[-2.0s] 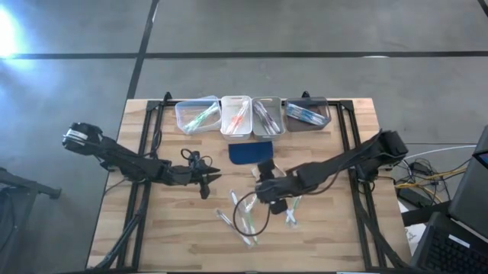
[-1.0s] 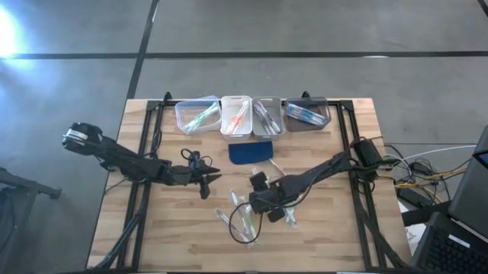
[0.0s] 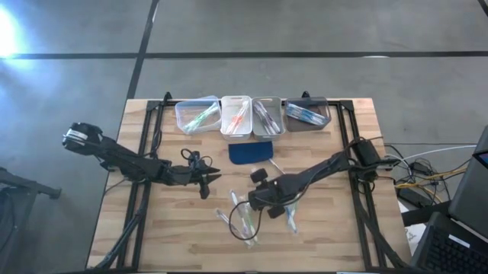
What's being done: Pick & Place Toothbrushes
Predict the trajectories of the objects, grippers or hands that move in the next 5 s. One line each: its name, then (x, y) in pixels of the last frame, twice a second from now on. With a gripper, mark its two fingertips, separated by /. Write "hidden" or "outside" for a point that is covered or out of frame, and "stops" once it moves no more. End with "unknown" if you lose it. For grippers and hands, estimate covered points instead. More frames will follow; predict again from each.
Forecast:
green wrapped toothbrush: (256, 196) (258, 190) (256, 186) (256, 180) stops
robot's left gripper: (220, 171)/(221, 175) (220, 171)/(221, 175) (220, 170)/(222, 175) (224, 166)/(226, 171) (226, 167)/(226, 172) (235, 163)/(236, 169) (246, 164)/(246, 169) (250, 169)/(250, 175) (254, 172)/(254, 178) (254, 171)/(254, 177) (263, 174)/(263, 180)
robot's right gripper: (259, 194)/(259, 193) (260, 186)/(260, 185) (251, 185)/(250, 184) (252, 171)/(252, 170) (253, 175)/(253, 174) (253, 175)/(252, 173) (254, 176)/(253, 175) stops

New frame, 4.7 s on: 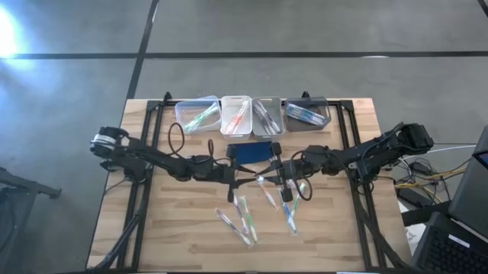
green wrapped toothbrush: (258, 178) (258, 178) (258, 178) (258, 177) (257, 176) (249, 163) (225, 127) (209, 105) (203, 107) (202, 111) (201, 112)
robot's left gripper: (257, 172)/(257, 178) (263, 174)/(263, 179) (263, 175)/(263, 178) (263, 176)/(263, 178) (262, 176)/(262, 178) (250, 163)/(250, 165) (224, 129)/(225, 131) (204, 113)/(205, 114) (195, 115)/(196, 116) (193, 118)/(194, 119) (191, 118)/(192, 119)
robot's right gripper: (255, 178)/(254, 176) (255, 178)/(254, 177) (255, 178)/(254, 177) (255, 179)/(254, 177) (264, 182)/(261, 172) (284, 168)/(284, 156) (287, 158)/(288, 149) stops

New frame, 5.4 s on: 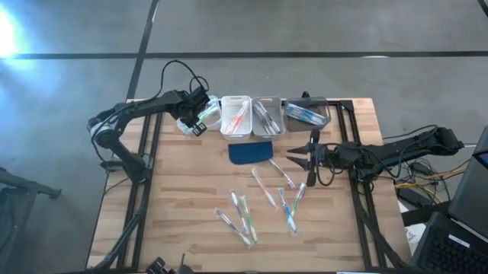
robot's left gripper: (191, 119)/(192, 121) (191, 123)/(192, 124) (192, 123)/(193, 125) (191, 121)/(194, 126) (189, 119)/(194, 125) (188, 110)/(193, 117) (192, 117)/(198, 124) (174, 140)/(179, 147) (182, 138)/(182, 138) (183, 132)/(183, 132) (185, 127)/(185, 127)

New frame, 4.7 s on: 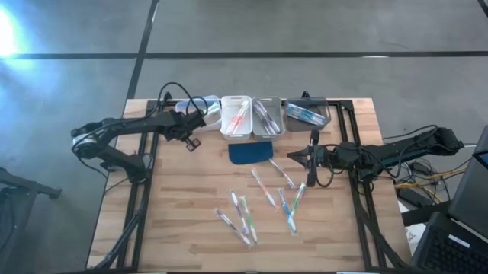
robot's left gripper: (185, 130)/(185, 130) (186, 125)/(186, 125) (193, 125)/(193, 125) (195, 121)/(195, 121) (203, 130)/(203, 130) (216, 150)/(216, 150) (219, 157)/(219, 158) stops
robot's right gripper: (287, 155)/(287, 155) (287, 155)/(287, 155) (287, 155)/(287, 155) (287, 155)/(287, 155) (286, 155)/(286, 155) (283, 156)/(283, 156) (277, 150)/(277, 150) (248, 154)/(248, 154) (260, 167)/(260, 167) (287, 185)/(287, 185) (290, 193)/(291, 192)

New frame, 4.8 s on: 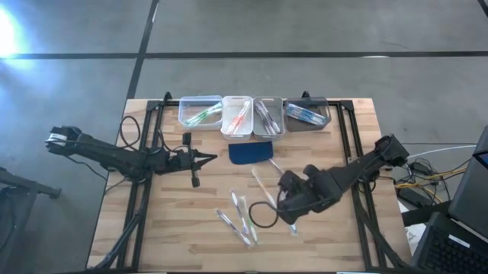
blue wrapped toothbrush: (287, 212) (287, 212) (287, 212) (287, 212) (287, 212) (287, 212) (287, 211) (287, 210) (285, 209) (285, 206) (289, 186)
robot's right gripper: (290, 192)/(290, 192) (291, 194)/(295, 190) (292, 197)/(299, 190) (283, 207)/(291, 198) (284, 210)/(292, 203) (283, 212)/(290, 206) (284, 210)/(292, 204) (286, 207)/(290, 204) (287, 206)/(288, 206) (285, 205)/(285, 205) (293, 184)/(293, 183)

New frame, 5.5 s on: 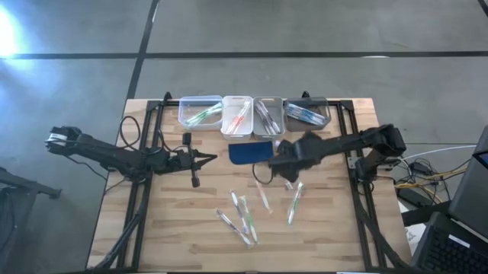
blue wrapped toothbrush: (292, 154) (300, 129) (306, 113) (307, 111) (307, 110) (307, 111) (306, 112) stops
robot's right gripper: (298, 156)/(299, 155) (306, 126)/(307, 125) (308, 113)/(309, 112) (307, 110)/(307, 109) (307, 108)/(307, 108) (306, 109)/(306, 108) (305, 114)/(305, 113) (302, 115)/(302, 115) (300, 115)/(302, 111) (300, 116)/(304, 109) (296, 118)/(300, 112)

